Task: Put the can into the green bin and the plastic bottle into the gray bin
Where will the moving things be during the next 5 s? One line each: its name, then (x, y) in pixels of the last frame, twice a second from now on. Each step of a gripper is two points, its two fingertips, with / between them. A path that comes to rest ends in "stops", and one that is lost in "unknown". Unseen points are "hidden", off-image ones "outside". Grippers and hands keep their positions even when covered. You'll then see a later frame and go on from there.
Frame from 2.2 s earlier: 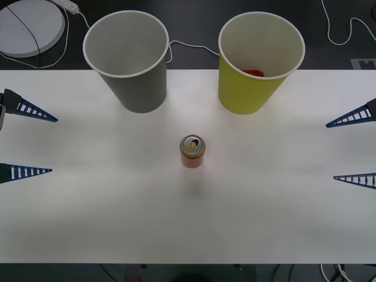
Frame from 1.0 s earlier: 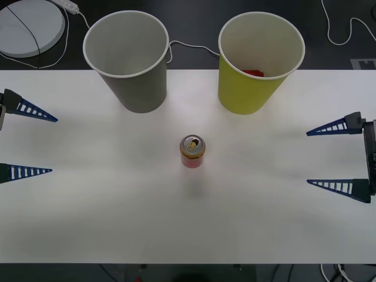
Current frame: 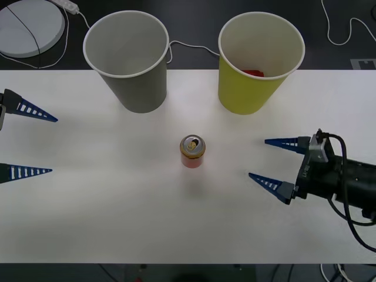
red and gold Coca-Cola can: (193, 151) (193, 151) (193, 151) (193, 151) (193, 151) (193, 151) (192, 151) (192, 152) (211, 159) (255, 149) (304, 136)
robot's right gripper: (251, 175)/(265, 143) (227, 174)/(243, 144) (206, 174)/(223, 143) (188, 174)/(203, 143) (175, 170)/(191, 140) (172, 168)/(188, 138) (178, 157)/(183, 147) (180, 156)/(183, 148) (198, 163)/(201, 155) (233, 159)/(237, 151) (286, 141)/(291, 133)

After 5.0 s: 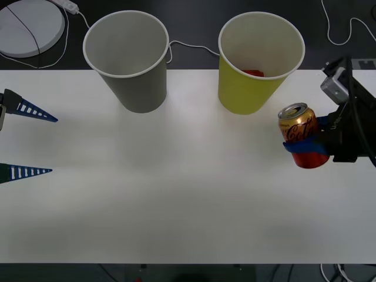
red and gold Coca-Cola can: (304, 136) (350, 98) (370, 53) (334, 27) (293, 23) (272, 26) (258, 73) (256, 80) stops
robot's right gripper: (286, 141)/(291, 133) (328, 107)/(333, 100) (350, 65)/(355, 59) (314, 37)/(319, 33) (274, 33)/(280, 28) (258, 34)/(268, 25) (267, 37)/(291, 12) (286, 29)/(305, 6) (306, 40)/(313, 6) (322, 84)/(320, 41) (329, 121)/(321, 74)

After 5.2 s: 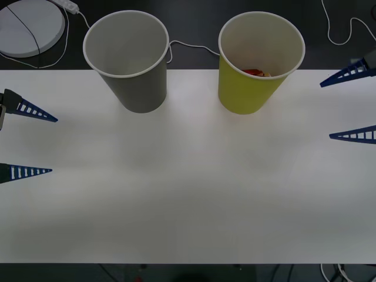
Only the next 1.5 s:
robot's right gripper: (332, 134)/(323, 87) (338, 163)/(328, 115) (339, 190)/(331, 141) (333, 194)/(326, 145)

